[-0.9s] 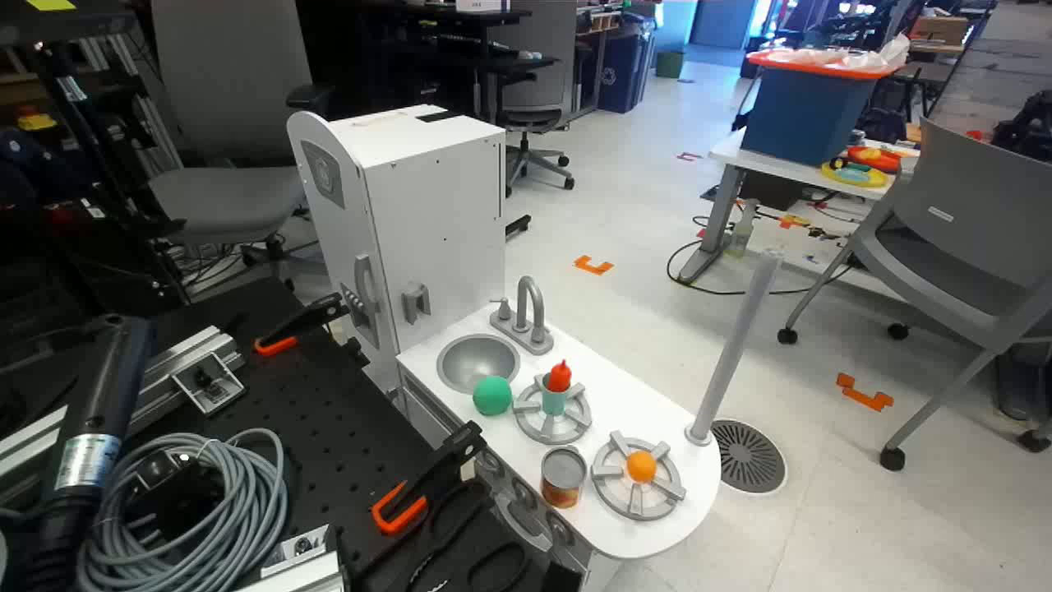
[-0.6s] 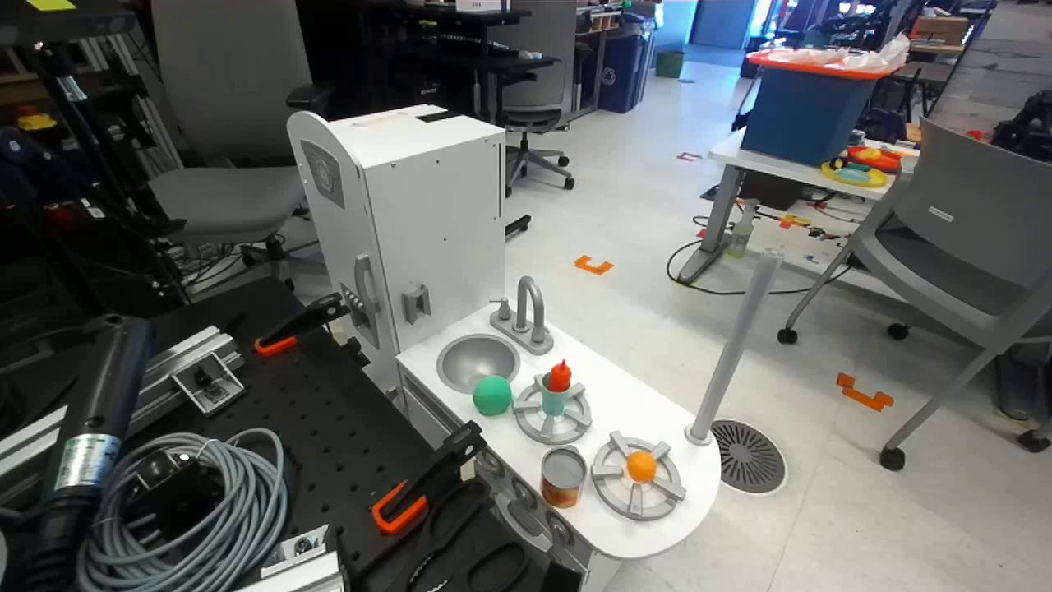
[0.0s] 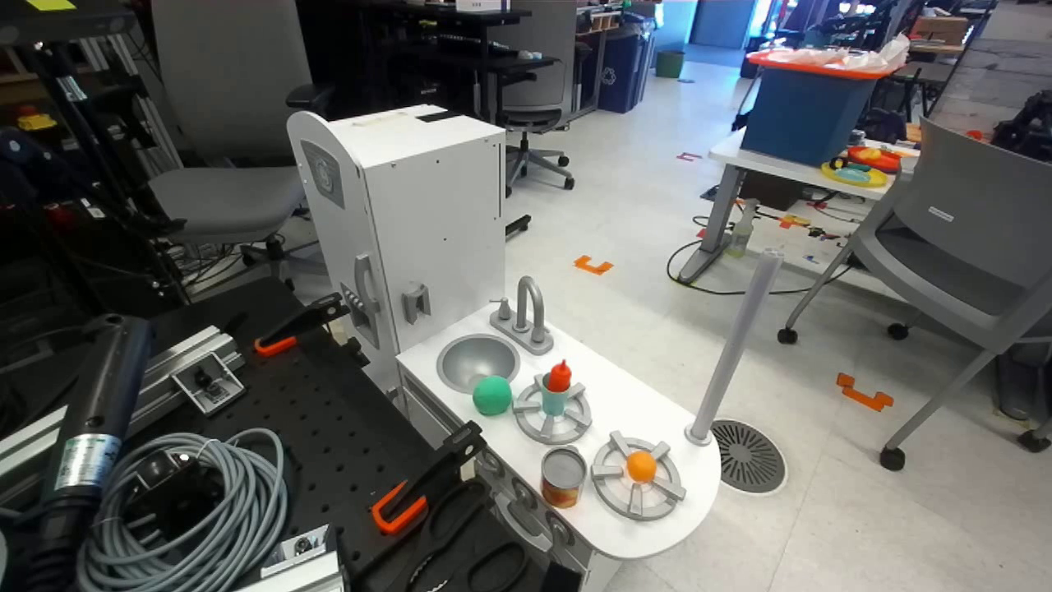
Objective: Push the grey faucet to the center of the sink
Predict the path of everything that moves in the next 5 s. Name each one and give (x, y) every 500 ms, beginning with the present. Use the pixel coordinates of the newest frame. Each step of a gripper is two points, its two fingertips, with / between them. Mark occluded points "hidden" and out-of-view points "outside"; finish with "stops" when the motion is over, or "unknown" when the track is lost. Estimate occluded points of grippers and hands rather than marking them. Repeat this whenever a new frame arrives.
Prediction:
gripper: outside outside (395, 182)/(377, 155) (491, 281)/(465, 252) (554, 328)/(520, 304) (549, 337)/(511, 325) (539, 327)/(499, 323) (542, 314)/(501, 313) (541, 312)/(499, 313) (489, 313)/(448, 311) (480, 325)/(439, 317)

